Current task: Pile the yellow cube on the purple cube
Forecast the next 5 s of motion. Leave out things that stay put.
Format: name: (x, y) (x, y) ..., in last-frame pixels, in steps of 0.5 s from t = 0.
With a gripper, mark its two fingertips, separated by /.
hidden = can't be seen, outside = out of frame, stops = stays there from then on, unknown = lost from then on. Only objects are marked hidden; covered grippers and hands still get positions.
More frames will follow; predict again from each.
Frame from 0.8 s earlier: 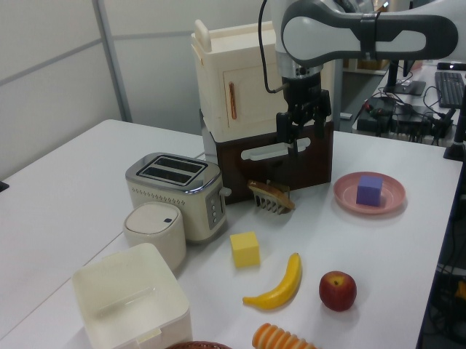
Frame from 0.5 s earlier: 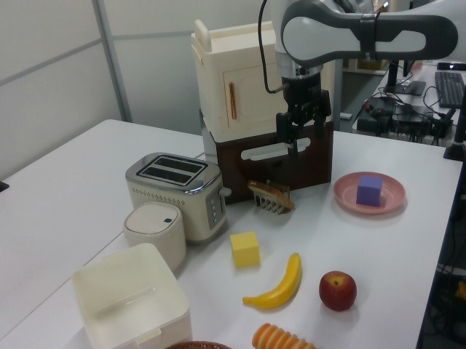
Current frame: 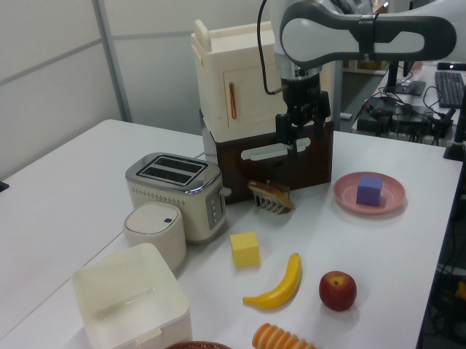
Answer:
yellow cube: (245, 249) (245, 249) (245, 249) (245, 249) (245, 249) (246, 238) (271, 199) (334, 157) (371, 152) (377, 161) (376, 169)
gripper: (318, 140)/(293, 157) (311, 147)/(287, 164) (254, 192)/(240, 213) (242, 225)/(237, 250) (247, 230)/(244, 256) (250, 239)/(248, 259) (272, 190)/(269, 204) (343, 153)/(342, 162) (374, 151)/(374, 160) (380, 159)/(380, 169) (377, 160)/(376, 173)

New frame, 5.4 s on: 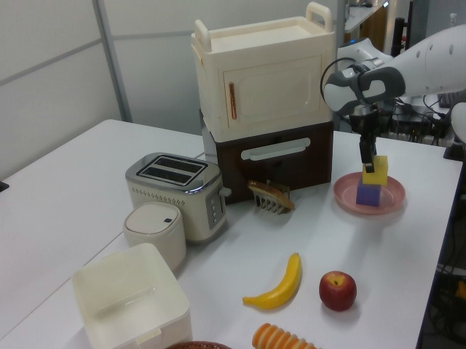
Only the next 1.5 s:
gripper: (373, 156)/(370, 172) (368, 123)/(362, 138) (317, 141)/(300, 157) (302, 150)/(282, 168)

